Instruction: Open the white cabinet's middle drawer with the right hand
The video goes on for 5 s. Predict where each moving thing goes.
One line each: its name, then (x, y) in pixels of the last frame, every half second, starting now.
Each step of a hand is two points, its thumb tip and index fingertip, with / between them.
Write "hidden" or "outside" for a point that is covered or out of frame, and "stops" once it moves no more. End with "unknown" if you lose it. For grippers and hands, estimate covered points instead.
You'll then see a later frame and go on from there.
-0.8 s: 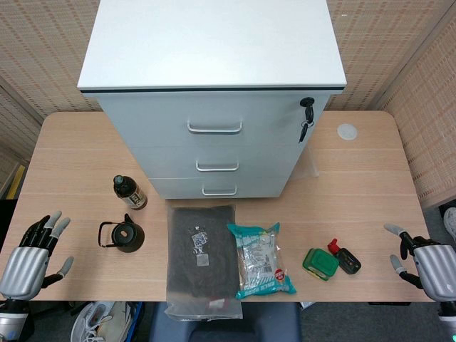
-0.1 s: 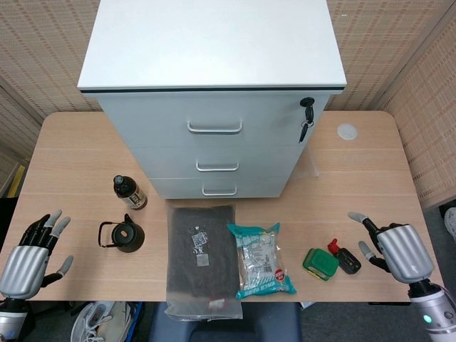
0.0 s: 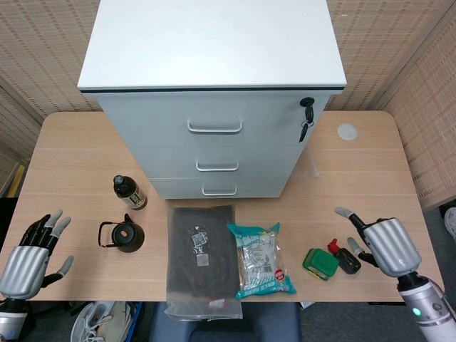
white middle drawer: (217, 162) (217, 162) (217, 162) (217, 162) (217, 163) (217, 166) (217, 170) (217, 176) (217, 181) (217, 187) (217, 190)
right robot hand: (350, 239)/(336, 209) (307, 219)/(289, 189) (269, 202)/(246, 172) (252, 197)/(227, 169) (246, 194)/(224, 167) (244, 200)/(222, 174) (243, 210)/(221, 184) (241, 220)/(218, 195) (239, 231)/(216, 206) (239, 245)/(215, 220) (242, 255)/(212, 226)

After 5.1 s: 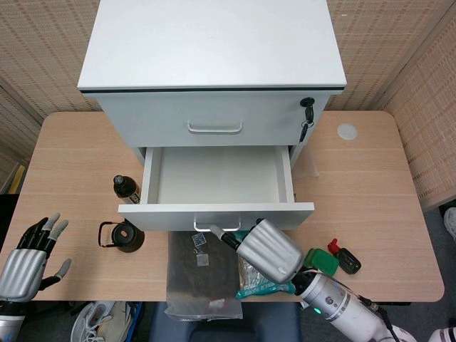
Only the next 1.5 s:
right robot hand: (243, 257)/(211, 227) (313, 250)/(294, 229) (371, 250)/(362, 230) (395, 256)/(388, 229)

